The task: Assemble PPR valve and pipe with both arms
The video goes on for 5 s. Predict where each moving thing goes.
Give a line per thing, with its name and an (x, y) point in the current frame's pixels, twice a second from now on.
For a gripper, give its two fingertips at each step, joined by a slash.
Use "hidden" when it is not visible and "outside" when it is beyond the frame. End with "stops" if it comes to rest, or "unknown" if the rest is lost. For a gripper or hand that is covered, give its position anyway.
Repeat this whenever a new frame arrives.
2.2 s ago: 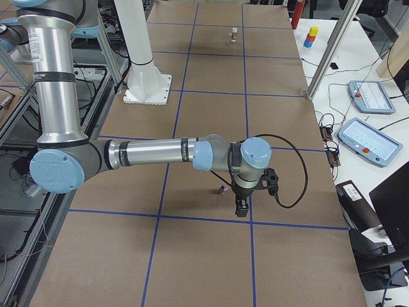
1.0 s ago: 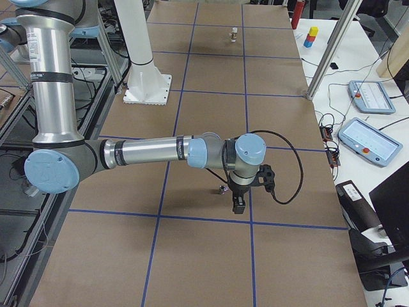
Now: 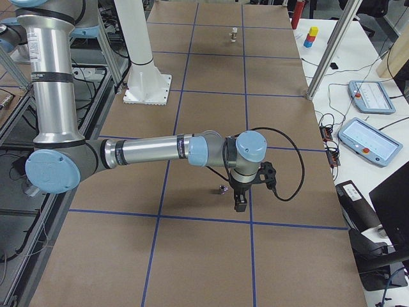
white and brass PPR valve: (234, 35) (234, 35) (234, 35) (234, 35) (234, 35) (234, 35) (236, 32) (238, 46) (240, 62) (240, 73) (237, 80)
robot's left gripper: (234, 4)/(233, 9) (233, 17)/(233, 23) (232, 28)/(233, 34) (231, 33)/(231, 39) (230, 34)/(230, 40) (229, 36)/(229, 39) (232, 33)/(232, 36) (236, 42)/(237, 46) (237, 60)/(238, 64) (237, 76)/(238, 80) (234, 84)/(234, 88)
robot's right gripper: (234, 186)/(237, 208) (234, 186)/(237, 209) (233, 187)/(237, 209) (233, 187)/(236, 209) (233, 187)/(236, 209) (233, 187)/(236, 210) (234, 186)/(237, 208) (234, 182)/(238, 204) (233, 182)/(237, 204) (233, 180)/(237, 202) (234, 175)/(238, 197)

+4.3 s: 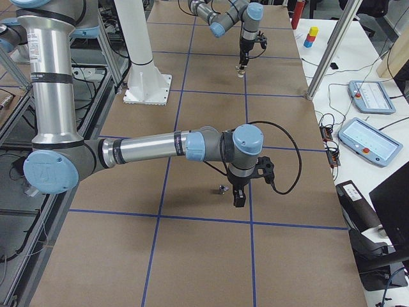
white and brass PPR valve: (241, 70) (238, 77) (235, 84) (234, 88) stops
robot's left gripper: (238, 69)/(239, 73) (235, 82)/(236, 86) (232, 85)/(233, 90) (231, 87)/(231, 91) (230, 87)/(230, 91) (231, 86)/(231, 93) (234, 79)/(235, 87) (240, 62)/(242, 69) stops
robot's right gripper: (233, 182)/(237, 204) (234, 176)/(237, 198) (234, 174)/(238, 195) (235, 172)/(239, 194) (235, 170)/(239, 191) (234, 169)/(238, 191) (234, 170)/(238, 192) (228, 173)/(235, 193) (219, 177)/(228, 195) (220, 182)/(228, 199) (218, 179)/(225, 196)

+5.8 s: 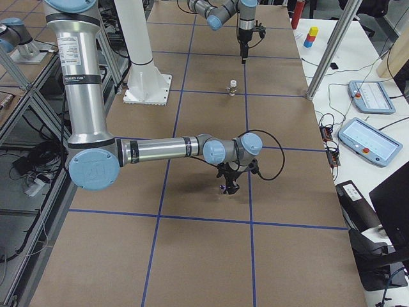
small chrome pipe fitting: (223, 189) (223, 189) (223, 189) (224, 190) (224, 190) (236, 173) (250, 152) (251, 130) (245, 106) (239, 82) (236, 74)
robot's left gripper: (239, 60)/(241, 67) (239, 60)/(241, 67) (239, 60)/(241, 67) (239, 60)/(241, 67) (239, 60)/(241, 67) (239, 60)/(241, 66) (242, 50)/(242, 56) (248, 33)/(246, 39) (248, 26)/(245, 32) stops
robot's right gripper: (218, 178)/(225, 193) (219, 181)/(225, 194) (220, 183)/(225, 195) (219, 184)/(224, 194) (221, 186)/(224, 192) (231, 179)/(233, 184) (251, 146)/(253, 151) (253, 105)/(253, 109) (243, 72)/(242, 76) (241, 68)/(239, 71) (236, 71)/(234, 73)

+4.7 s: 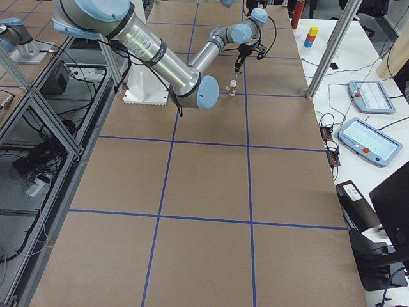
robot's right gripper: (238, 69)/(236, 72) (236, 71)/(234, 74) (236, 73)/(234, 76) (236, 75)/(234, 78) (235, 76)/(233, 78) (235, 76)/(233, 79) (235, 77)/(233, 79) (235, 78)/(233, 80) (234, 79)/(233, 81) (234, 78)/(233, 81) (237, 74)/(232, 83)

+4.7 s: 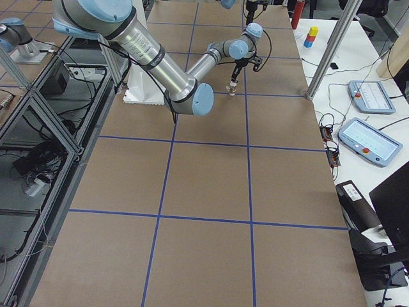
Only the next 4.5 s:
robot's left gripper: (247, 28)/(244, 34) (247, 28)/(244, 35) (248, 22)/(245, 28) (245, 7)/(242, 14) (236, 2)/(232, 8) (232, 3)/(228, 9) stops
robot's right gripper: (235, 77)/(232, 82) (237, 73)/(232, 82) (247, 72)/(243, 83) (255, 116)/(257, 131) (250, 171)/(255, 190) (244, 190)/(249, 211) (236, 196)/(240, 218) (228, 203)/(231, 226) stops

